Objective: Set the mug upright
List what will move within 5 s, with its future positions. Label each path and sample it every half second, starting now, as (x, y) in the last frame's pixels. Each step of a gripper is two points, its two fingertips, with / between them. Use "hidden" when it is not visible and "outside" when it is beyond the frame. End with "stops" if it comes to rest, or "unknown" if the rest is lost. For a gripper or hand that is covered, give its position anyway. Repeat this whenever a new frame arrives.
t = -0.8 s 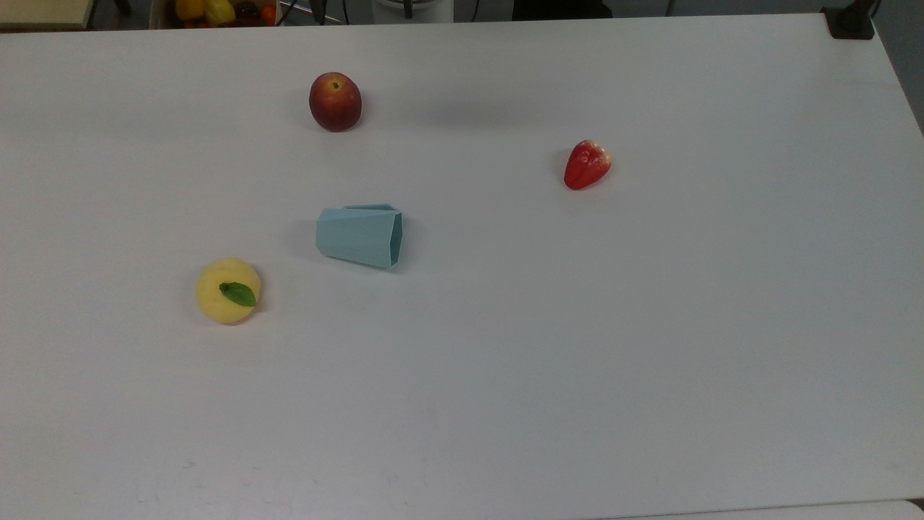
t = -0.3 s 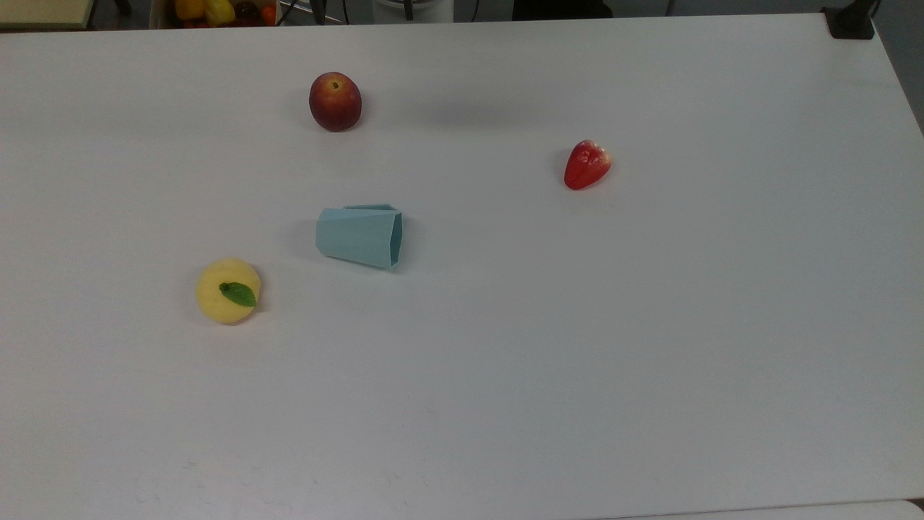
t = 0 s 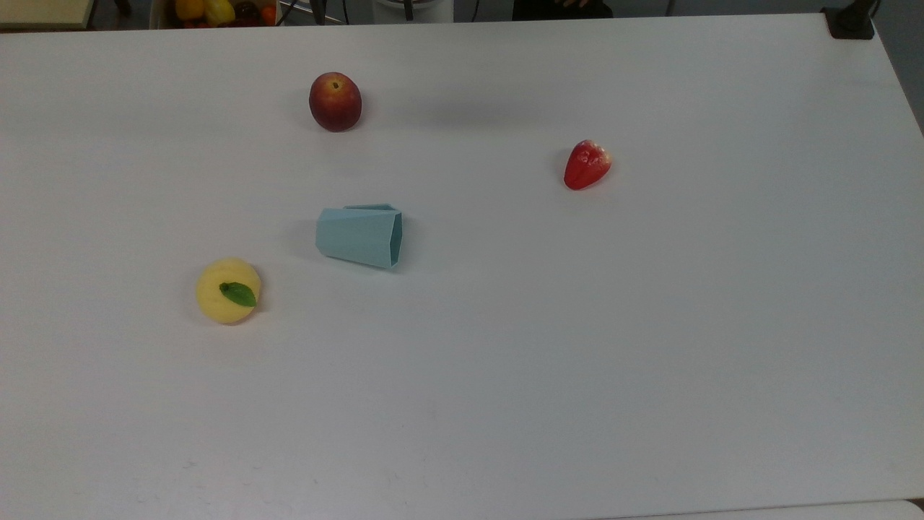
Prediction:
gripper: (325, 20)/(405, 17) (325, 21)/(405, 18) (325, 21)/(405, 18) (327, 24)/(408, 21) (324, 71)/(403, 79) (352, 117)/(426, 137) (355, 154)/(421, 183) (361, 197)/(422, 223) (357, 213)/(415, 238) (324, 210)/(379, 235) (327, 213)/(351, 225)

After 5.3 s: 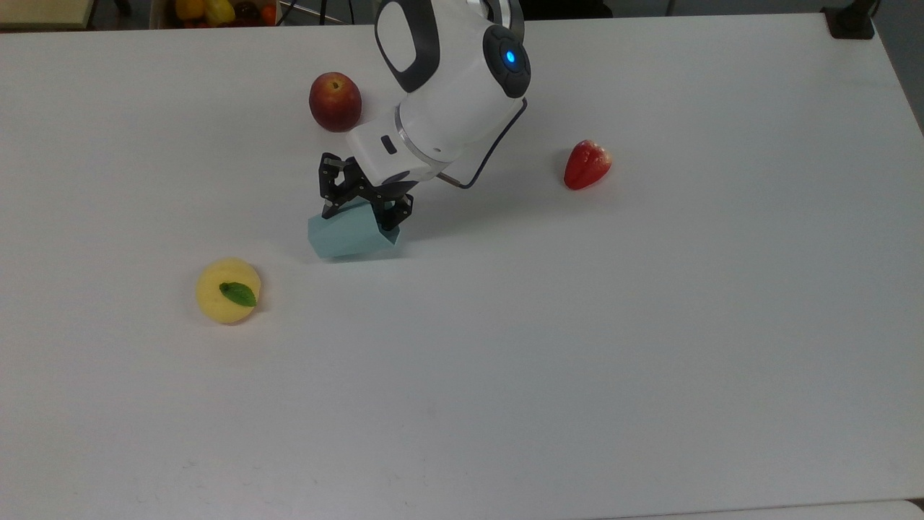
light blue faceted mug: (354, 228) (361, 218) (401, 199) (413, 204) (412, 226) (417, 233) stops
gripper: (328, 214)/(342, 221) (332, 210)/(338, 212) (369, 198)/(376, 200) (381, 210)/(387, 210) (386, 239)/(393, 239) (393, 245)/(399, 245) (395, 248)/(406, 248) (369, 245)/(426, 243) (355, 157)/(429, 152) (354, 29)/(430, 39) outside/(425, 4)

